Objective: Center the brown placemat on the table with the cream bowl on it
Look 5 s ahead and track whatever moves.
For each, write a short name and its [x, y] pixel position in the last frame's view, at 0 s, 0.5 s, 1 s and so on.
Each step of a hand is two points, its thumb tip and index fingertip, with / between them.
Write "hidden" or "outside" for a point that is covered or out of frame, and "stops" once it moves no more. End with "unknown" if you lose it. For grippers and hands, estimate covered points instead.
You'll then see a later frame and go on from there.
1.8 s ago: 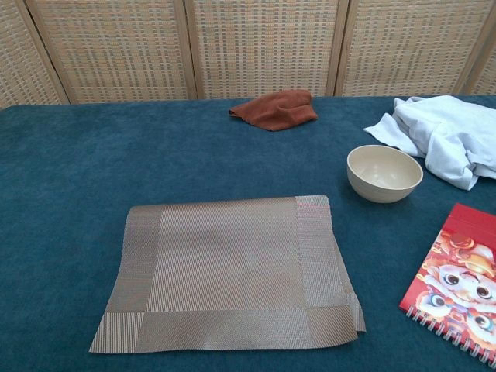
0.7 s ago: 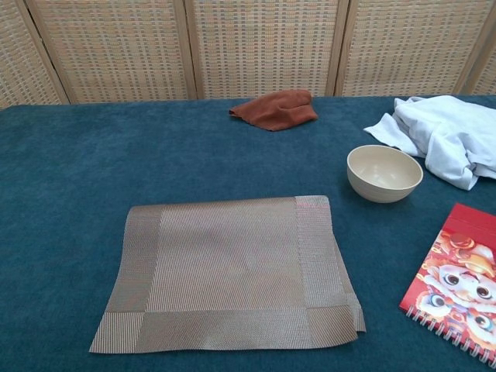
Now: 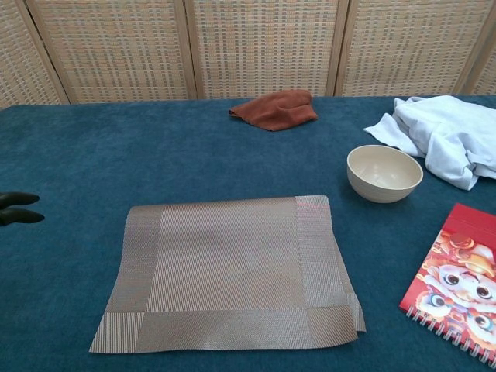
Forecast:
brown woven placemat: [228, 277] [228, 277] [228, 277] [228, 277] [229, 276] [229, 276] [229, 276] [231, 276] [232, 275] [233, 273] [232, 265]
left robot hand: [0, 299]/[43, 218] [33, 339]/[89, 262] [66, 352]/[116, 289] [90, 355]/[132, 303] [107, 347]/[143, 310] [110, 342]/[140, 313] [108, 341]/[135, 316] [113, 331]/[127, 322] [118, 308]/[124, 309] [129, 259]/[135, 259] [149, 194]/[155, 190]

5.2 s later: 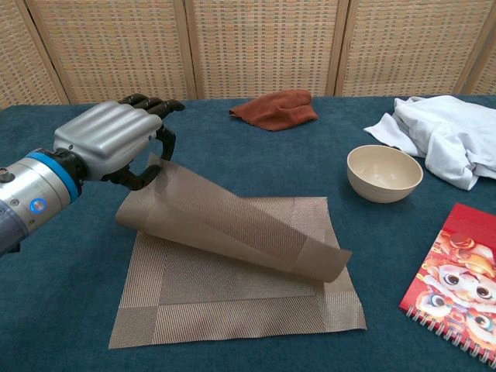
brown woven placemat: [230, 260] [230, 239] [232, 236] [233, 245] stops
left robot hand: [158, 167]/[165, 160] [157, 130]/[163, 122] [148, 114]/[162, 90] [126, 128]/[151, 71] [93, 143]/[119, 65] outside outside outside outside outside outside
right robot hand: outside outside outside outside outside outside [494, 260]/[484, 181] [453, 370]/[394, 291] [400, 364]/[350, 295] [367, 355]/[325, 291] [356, 336]/[327, 284]

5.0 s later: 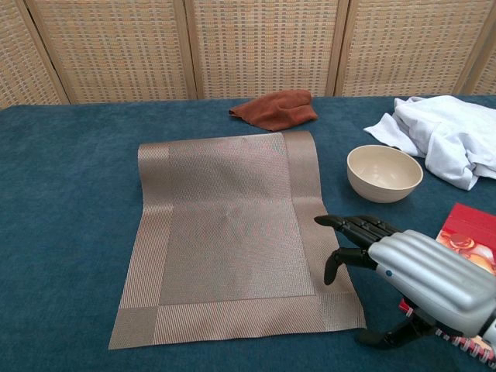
brown woven placemat: [233, 245] [233, 244] [232, 244] [232, 242] [232, 241] [233, 241] [237, 239] [249, 226] [280, 196] [307, 177] [344, 182]
cream bowl: [384, 174] [384, 174] [384, 174] [384, 174] [384, 174] [384, 174] [384, 174] [384, 174] [390, 172] [395, 170] hidden
right robot hand: [356, 336]/[327, 284] [339, 323]/[322, 287] [337, 314]/[332, 294] [338, 311]/[341, 300] [340, 307]/[355, 305] [343, 300]/[361, 300] [357, 273]/[378, 276] [389, 215]/[417, 224] [414, 152]/[442, 160] [435, 116]/[462, 122] [470, 97]/[494, 104]

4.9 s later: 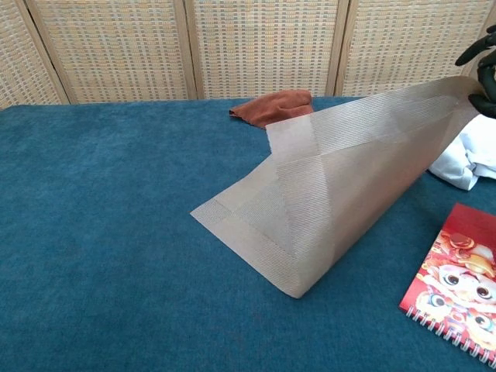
brown woven placemat: [337, 177] [370, 202] [374, 221] [391, 244] stops
left robot hand: outside outside outside outside outside [97, 203]/[144, 113] [151, 208]/[203, 128] [197, 225]/[252, 154] [219, 237]/[274, 172] [231, 239]/[288, 179] [241, 239]/[290, 190]

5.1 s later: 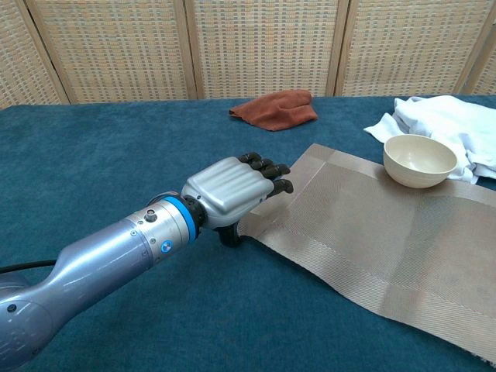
brown woven placemat: [392, 244] [393, 243] [384, 248] [363, 255] [325, 261] [298, 268] [284, 275] [276, 284] [268, 291] [263, 295] [260, 296]
cream bowl: [419, 161] [419, 161] [397, 163] [370, 164] [322, 166] [288, 170] [267, 174] [254, 180] [240, 186] [233, 191] [233, 191]
left robot hand: [243, 239]/[291, 192] [260, 219]/[288, 205] [258, 204]/[266, 202] [228, 184]/[234, 184] [172, 184]/[179, 186] [139, 208]/[146, 212] [122, 234]/[130, 241] [111, 260]/[119, 267] [102, 288]/[110, 297] [92, 312]/[115, 303] [68, 333]/[143, 245]

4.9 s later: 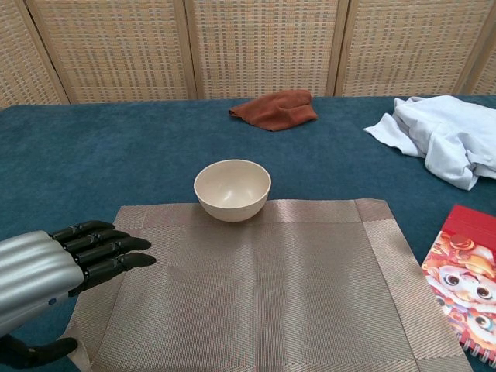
cream bowl: [233, 191] [233, 191] [233, 191] [233, 191] [233, 191] [234, 191] [234, 190] [246, 212] [250, 250] stops
left robot hand: [76, 343]/[155, 260] [36, 295]/[97, 185] [33, 249]/[80, 145] [120, 229]/[159, 170] [176, 227]/[204, 190] [208, 226]/[221, 205] [214, 221]/[216, 212] [219, 246]/[222, 239] [219, 281]/[246, 247] [137, 248]/[183, 157] [0, 236]/[28, 136]

